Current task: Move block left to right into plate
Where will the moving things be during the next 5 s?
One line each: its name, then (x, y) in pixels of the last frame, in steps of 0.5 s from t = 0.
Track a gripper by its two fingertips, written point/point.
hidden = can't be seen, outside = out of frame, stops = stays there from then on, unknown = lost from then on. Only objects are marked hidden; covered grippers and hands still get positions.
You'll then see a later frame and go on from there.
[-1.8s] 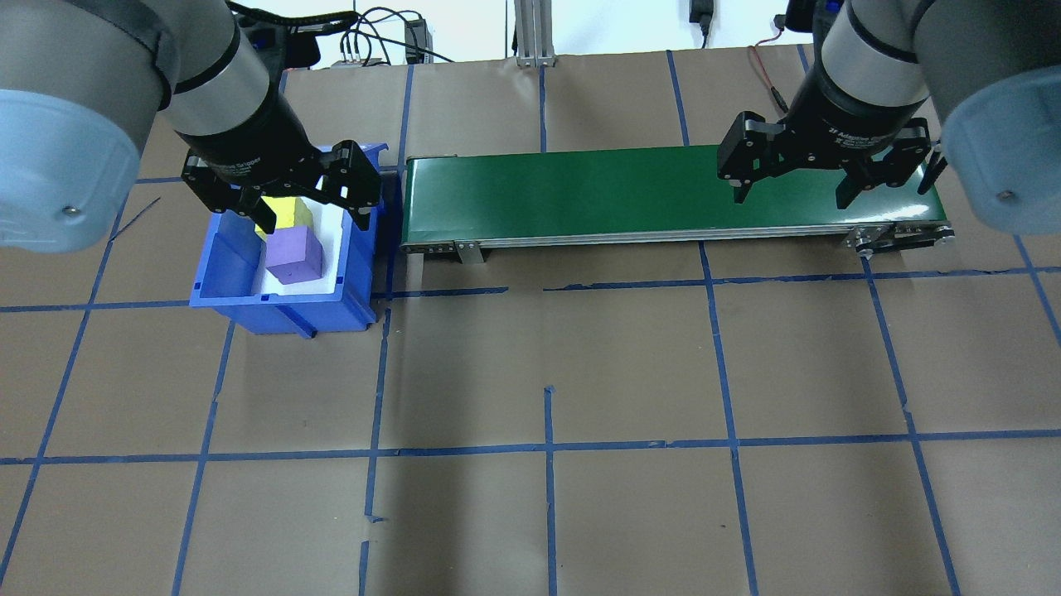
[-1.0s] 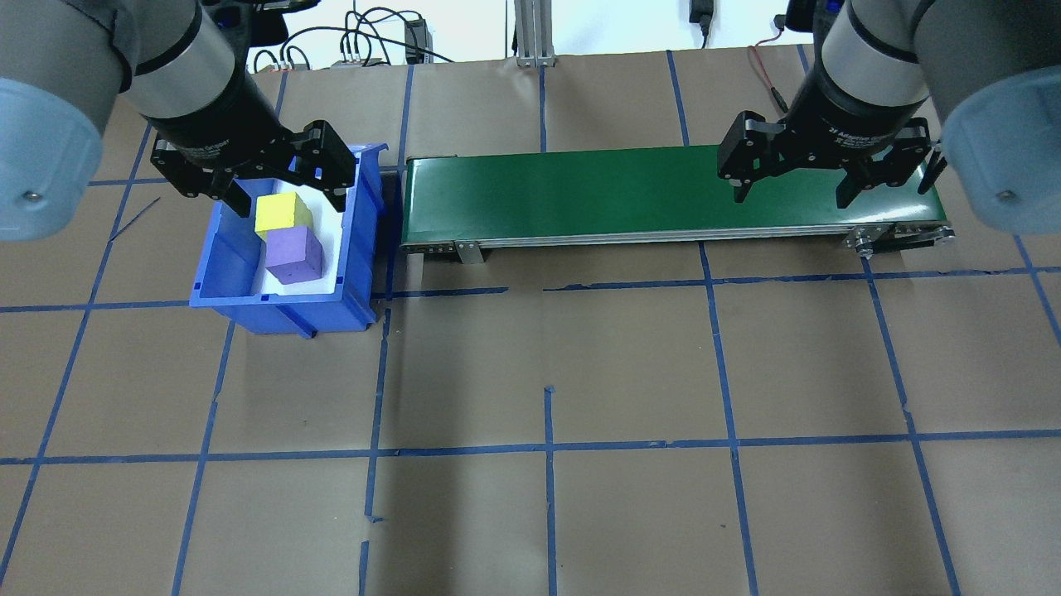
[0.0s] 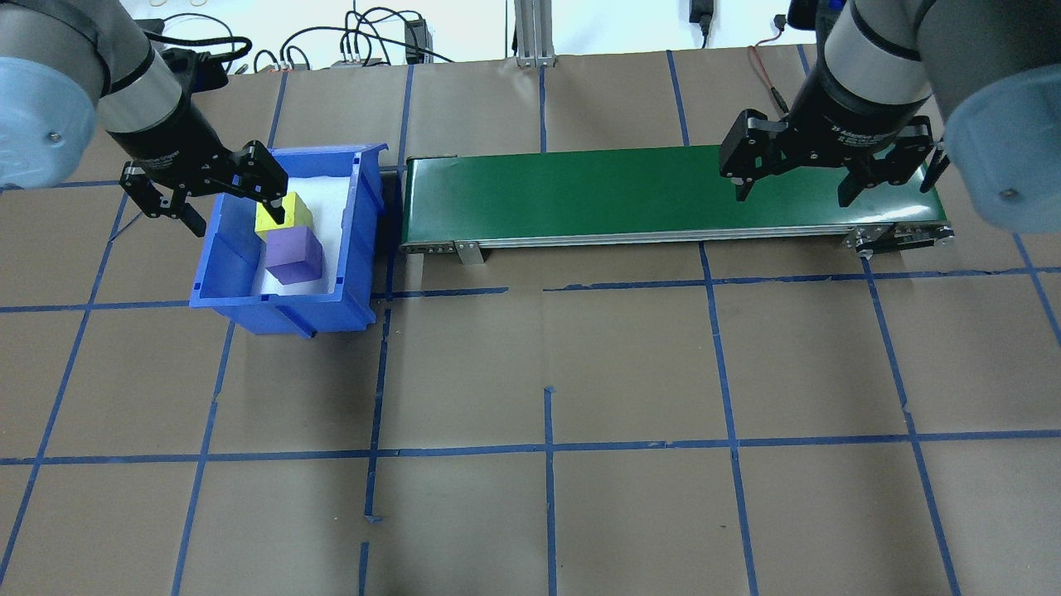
purple cube: (293, 255) (293, 255) (293, 255) (293, 255) (293, 255) (293, 252) (293, 224) (315, 185) (412, 177) (442, 189) (460, 204)
robot's left gripper: (204, 229)/(278, 219) (230, 252)/(298, 237) (247, 258)/(311, 244) (256, 258)/(317, 245) (266, 262)/(321, 250) (292, 264)/(306, 261) (276, 237)/(296, 233) (299, 192)/(325, 189) (402, 186)/(424, 182) (417, 200)/(471, 189) (413, 205)/(473, 193)

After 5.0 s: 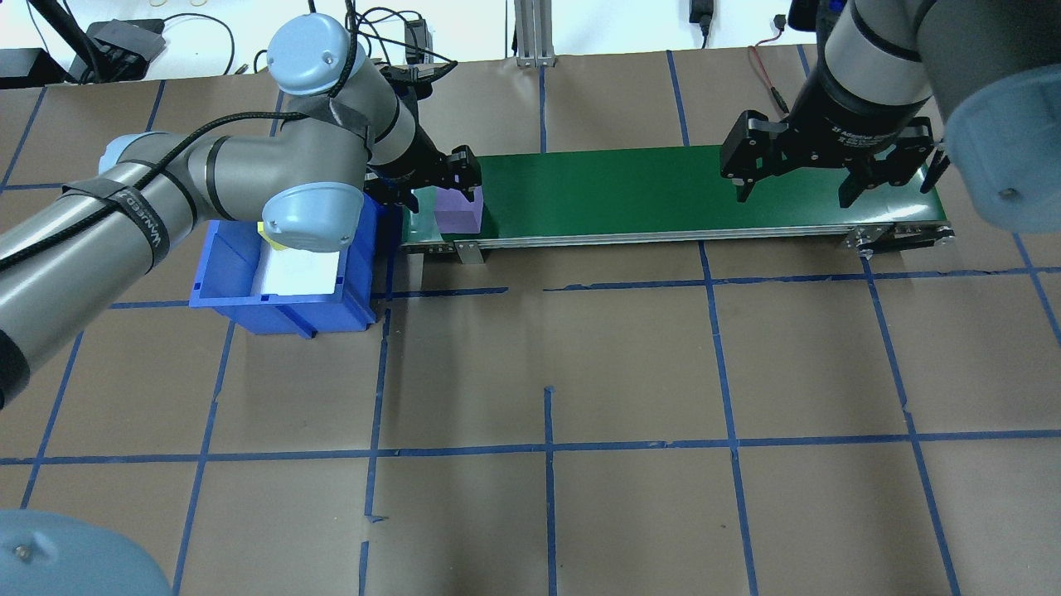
purple cube: (459, 204) (482, 202) (503, 201) (523, 200) (548, 200) (568, 199) (592, 197) (615, 196) (638, 195) (660, 194) (682, 192)
robot's left gripper: (413, 205)/(473, 193) (350, 163)/(416, 153) (243, 161)/(310, 151) (251, 197)/(314, 184) (245, 217)/(308, 205) (244, 226)/(306, 215) (247, 223)/(306, 212) stops
robot's right gripper: (742, 194)/(838, 200) (742, 194)/(838, 200) (743, 195)/(838, 201) (745, 193)/(841, 199) (777, 176)/(874, 183) (863, 151)/(964, 163) (954, 144)/(1057, 161) (1028, 84)/outside (1042, 25)/outside (987, 42)/outside (912, 95)/(965, 125)

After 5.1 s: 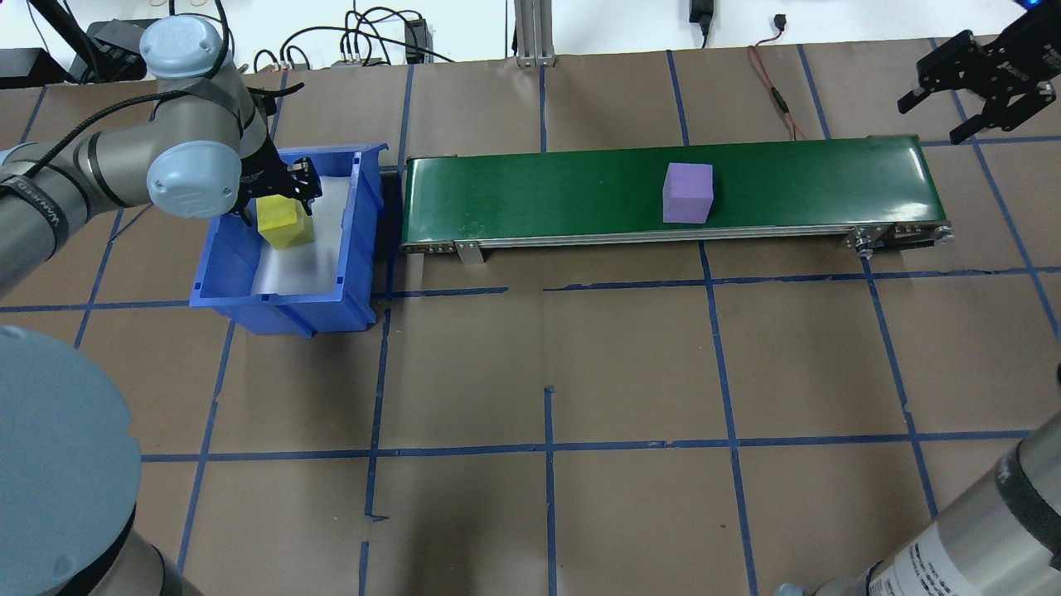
purple cube: (688, 192) (710, 192) (734, 190) (756, 190) (779, 189) (803, 189) (825, 188) (847, 187) (870, 186) (886, 185) (888, 184)
yellow cube: (283, 219) (283, 219) (282, 220) (285, 220) (288, 195) (329, 175) (373, 176) (418, 181) (434, 184) (448, 185) (466, 185)
robot's left gripper: (252, 220)/(306, 210) (251, 222)/(306, 213) (258, 223)/(304, 215) (263, 222)/(300, 216) (261, 198)/(301, 192) (306, 170)/(349, 167) (346, 176)/(387, 172) (399, 182)/(437, 178) (402, 185)/(462, 181) (392, 175)/(454, 170) (333, 176)/(410, 171)
robot's right gripper: (901, 110)/(951, 139) (878, 150)/(917, 172) (873, 159)/(906, 172) (872, 151)/(908, 169) (879, 155)/(921, 177) (879, 157)/(922, 180) (877, 161)/(920, 183) (873, 164)/(916, 185) (873, 165)/(917, 186) (871, 171)/(915, 190) (867, 185)/(893, 196)

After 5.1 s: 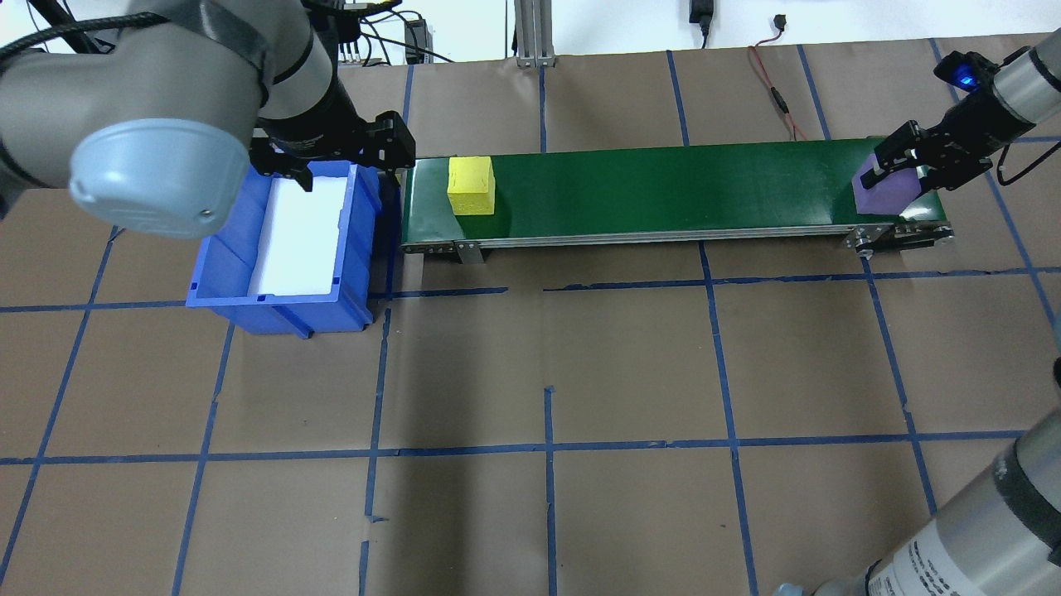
purple cube: (887, 184) (908, 176) (990, 183) (1059, 214) hidden hidden hidden hidden hidden hidden hidden
yellow cube: (471, 185) (492, 185) (514, 184) (536, 183) (558, 182) (578, 182) (601, 180) (625, 179) (646, 179) (667, 177) (690, 175)
robot's left gripper: (313, 184)/(395, 180) (282, 202)/(373, 198) stops
robot's right gripper: (869, 191)/(888, 198) (888, 189)/(905, 193) (962, 189)/(981, 192) outside outside outside outside outside outside (968, 181)/(1017, 181) (907, 165)/(950, 174)

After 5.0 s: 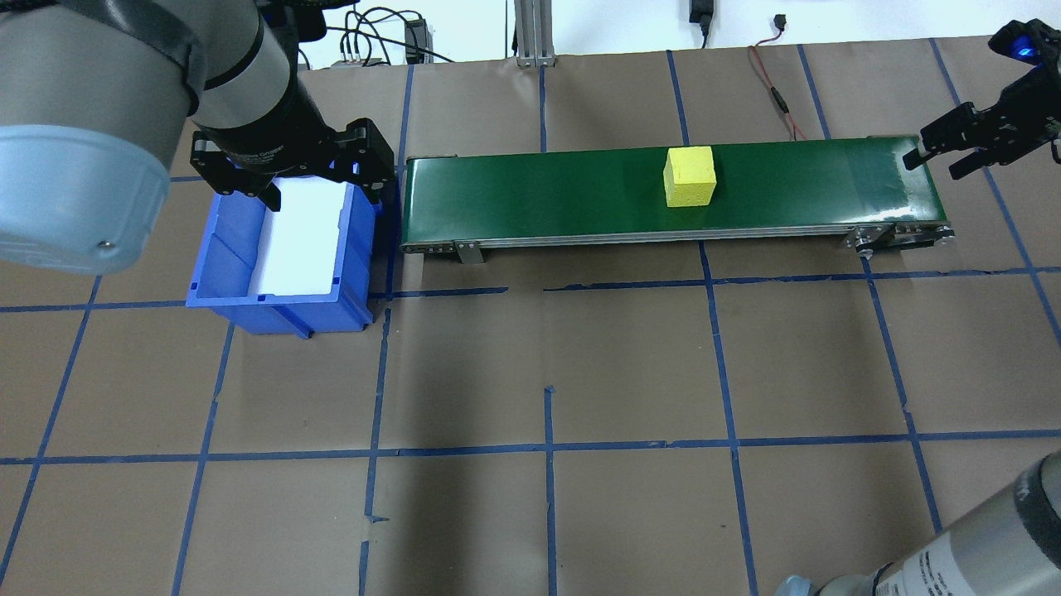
yellow cube: (690, 175) (712, 175) (734, 175) (756, 173) (778, 172) (800, 172) (821, 171) (843, 170) (865, 169) (882, 168) (887, 166)
robot's right gripper: (907, 165)/(951, 174) (878, 167)/(917, 179) (870, 173)/(907, 186) (867, 170)/(904, 183) (868, 168)/(904, 182) (869, 167)/(905, 180) (874, 157)/(910, 171) (872, 159)/(909, 172) (871, 161)/(907, 175) (870, 164)/(906, 176) (874, 174)/(889, 179)

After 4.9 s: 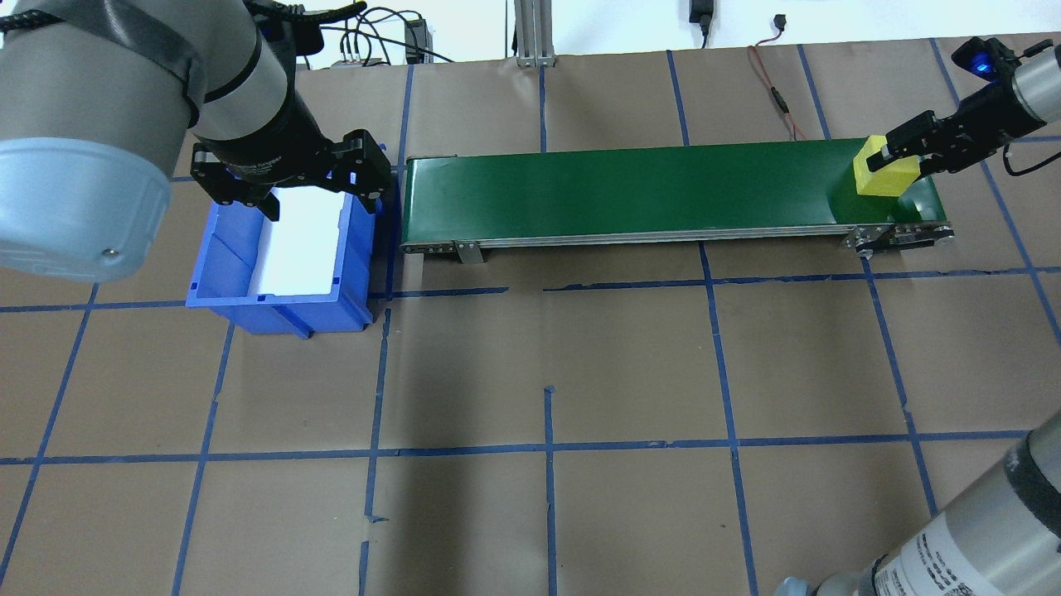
yellow cube: (887, 166) (896, 165) (945, 156) hidden hidden hidden hidden hidden hidden hidden hidden
robot's right gripper: (871, 172)/(892, 179) (882, 176)/(895, 180) (947, 167)/(964, 170) outside outside outside outside outside outside outside outside

